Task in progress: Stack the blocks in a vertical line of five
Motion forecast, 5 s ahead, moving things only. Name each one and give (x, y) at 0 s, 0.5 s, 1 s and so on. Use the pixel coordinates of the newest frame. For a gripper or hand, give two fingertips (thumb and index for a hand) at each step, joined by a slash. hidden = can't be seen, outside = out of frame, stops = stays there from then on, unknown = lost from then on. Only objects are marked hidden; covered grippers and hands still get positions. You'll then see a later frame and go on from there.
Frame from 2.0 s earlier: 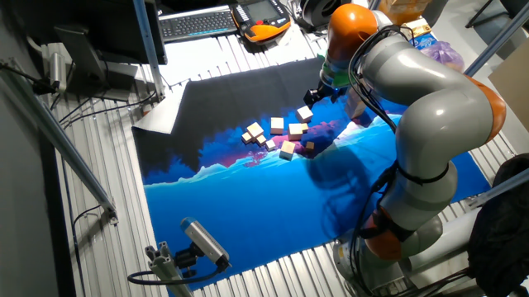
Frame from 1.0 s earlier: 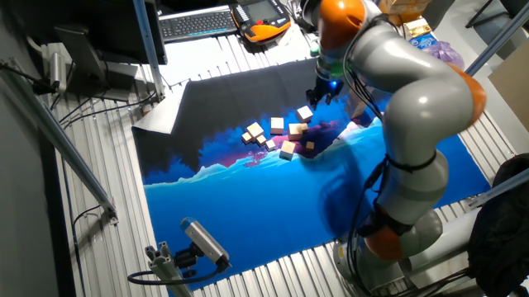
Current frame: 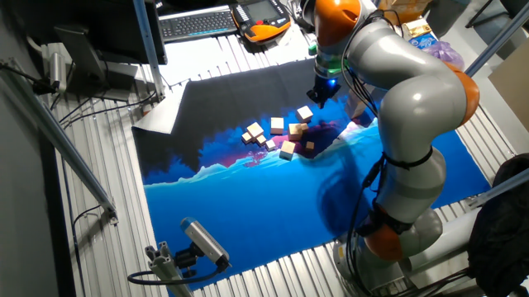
gripper: (320, 106)/(320, 106) (319, 106)/(319, 106) (319, 106)/(319, 106) (319, 106)/(319, 106) (318, 106)/(320, 106) (307, 103)/(317, 100) (301, 103)/(311, 99) (297, 107)/(309, 102) (295, 110)/(308, 104) (297, 113)/(310, 107) (298, 114)/(307, 109)

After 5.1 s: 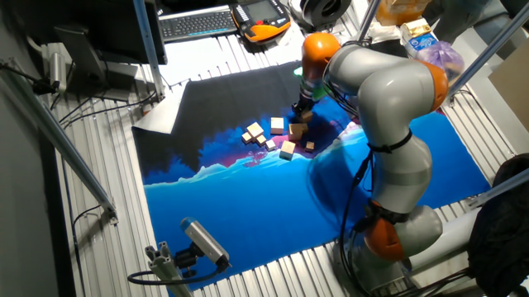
large wooden cube: (304, 115) (309, 114) (316, 112) (325, 115) (333, 124) (340, 132) (341, 134) (339, 137) stops
gripper: (298, 114)/(307, 109) (300, 111)/(309, 106) (308, 111)/(318, 106) (323, 116)/(332, 111) (328, 121)/(338, 116) (334, 131)/(343, 126) (333, 133)/(342, 128) stops

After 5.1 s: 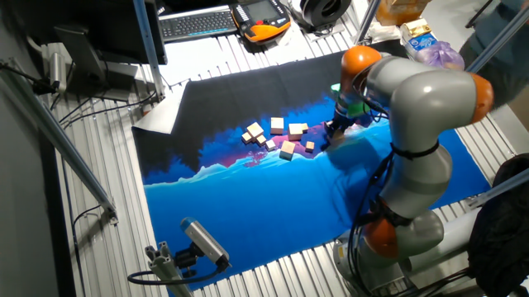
large wooden cube: (336, 138) (338, 138) (342, 142) (344, 148) stops
gripper: (330, 135)/(339, 132) (330, 135)/(340, 132) (336, 141)/(346, 138) (337, 146)/(347, 143) (337, 149)/(347, 146) (336, 149)/(347, 146) (336, 147)/(347, 144) (330, 142)/(346, 138) (319, 139)/(334, 138) (309, 141)/(321, 140) (313, 141)/(317, 140)

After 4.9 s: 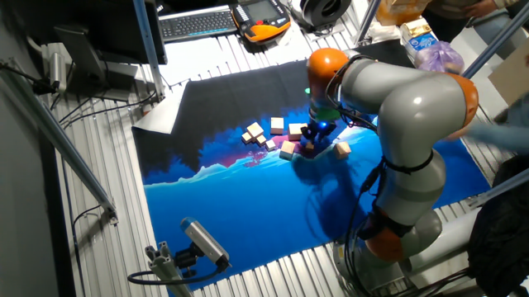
large wooden cube: (287, 150) (287, 150) (287, 150) (287, 150) (287, 150) (287, 150) (287, 150) (290, 149) (304, 145) (318, 143) (323, 140)
hand (blue sleeve) on the left: (442, 124)/(431, 128) (380, 131)/(369, 136) (350, 132)/(342, 140) (347, 131)/(339, 138) (349, 136)/(338, 144) (415, 143)/(405, 148) (487, 119)/(483, 124) outside outside outside outside
hand (blue sleeve) on the right: outside (519, 63)/(508, 78) (509, 63)/(498, 81) (503, 67)/(494, 85) (509, 66)/(499, 82) (523, 63)/(514, 78) outside outside outside outside outside
hand (brown sleeve): (472, 4)/(464, 11) (473, 6)/(464, 12) (474, 7)/(467, 13) (475, 7)/(467, 13) (475, 7)/(466, 13) (472, 6)/(464, 12) (469, 3)/(460, 9) (463, 2)/(456, 7) (469, 18)/(465, 26) (460, 30)/(456, 39) (468, 53)/(463, 62)
gripper: (312, 141)/(318, 140) (311, 139)/(311, 139) (293, 139)/(303, 139) (279, 143)/(296, 143) (279, 146)/(296, 146) (279, 147)/(296, 149) (279, 146)/(295, 148) (284, 146)/(296, 146) (297, 143)/(309, 142) (310, 140)/(323, 138) (319, 135)/(331, 134)

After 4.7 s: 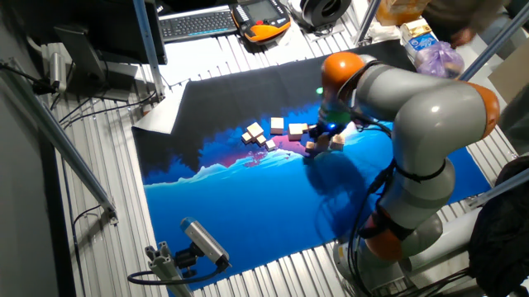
large wooden cube: (337, 142) (337, 141) (337, 140) (336, 140) (335, 140) (334, 139) (332, 137) (326, 132) (328, 134) stops
large wooden cube: (323, 142) (322, 139) (325, 136) (335, 134) (336, 133) (335, 133) (334, 133) (334, 131) (333, 126) stops
hand (brown sleeve): (456, 35)/(452, 45) (476, 66)/(470, 74) (460, 95)/(453, 103) (389, 121)/(386, 132) (365, 128)/(360, 140) (352, 130)/(345, 142) (341, 131)/(332, 143) (340, 129)/(330, 139) (340, 126)/(333, 138) (341, 123)/(335, 131) (343, 123)/(336, 131)
gripper: (315, 139)/(327, 138) (314, 134)/(326, 134) (314, 134)/(326, 134) (326, 131)/(338, 131) (335, 130)/(347, 130) (335, 131)/(347, 131) (325, 132)/(337, 132) (327, 131)/(339, 131) (323, 126)/(335, 126) stops

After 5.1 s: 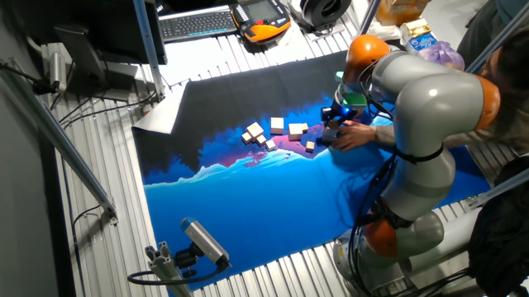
hand (brown sleeve): (343, 123)/(336, 130) (343, 123)/(336, 130) (386, 124)/(379, 132) (429, 126)/(422, 134) (453, 125)/(445, 134) (465, 130)/(463, 137) (443, 96)/(438, 100) (411, 51)/(403, 53) (445, 102)/(439, 106) (472, 143)/(468, 149) (471, 144)/(466, 150)
gripper: (324, 124)/(336, 124) (325, 124)/(336, 124) (325, 124)/(336, 124) (325, 125)/(336, 125) (324, 125)/(336, 125) (324, 125)/(336, 125) (323, 124)/(339, 124) (324, 123)/(341, 122) (321, 124)/(338, 125) (315, 132)/(324, 134) (322, 135)/(322, 135)

